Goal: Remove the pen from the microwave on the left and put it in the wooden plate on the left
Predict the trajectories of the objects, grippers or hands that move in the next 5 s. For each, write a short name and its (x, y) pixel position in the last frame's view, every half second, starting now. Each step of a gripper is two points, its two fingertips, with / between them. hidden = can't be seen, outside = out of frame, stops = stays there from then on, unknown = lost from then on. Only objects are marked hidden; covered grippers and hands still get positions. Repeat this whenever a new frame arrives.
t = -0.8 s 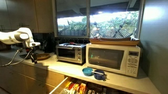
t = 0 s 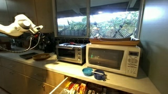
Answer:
gripper: (50, 44)/(47, 45) (63, 35)/(59, 34) (70, 39)/(66, 36) (69, 43)/(65, 39) (60, 42)/(56, 39) (63, 39)/(58, 37) (61, 41)/(56, 39) (65, 40)/(60, 40) (68, 42)/(64, 42) (70, 43)/(66, 43) (70, 44)/(67, 44)

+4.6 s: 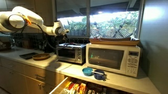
dark pen: (68, 45) (67, 43) (65, 42) (63, 40) (57, 36) (53, 35) (49, 40) (45, 44) (44, 50) (45, 54) (45, 55)
gripper: (70, 43)/(67, 43) (70, 45)/(67, 44) (68, 44)/(68, 44) (63, 37)/(62, 37) (55, 30)/(54, 30) (49, 31)/(48, 30) (44, 36)/(43, 35) (40, 38)/(39, 38) (38, 47)/(37, 46) (41, 54)/(40, 53) (43, 53)/(41, 53)

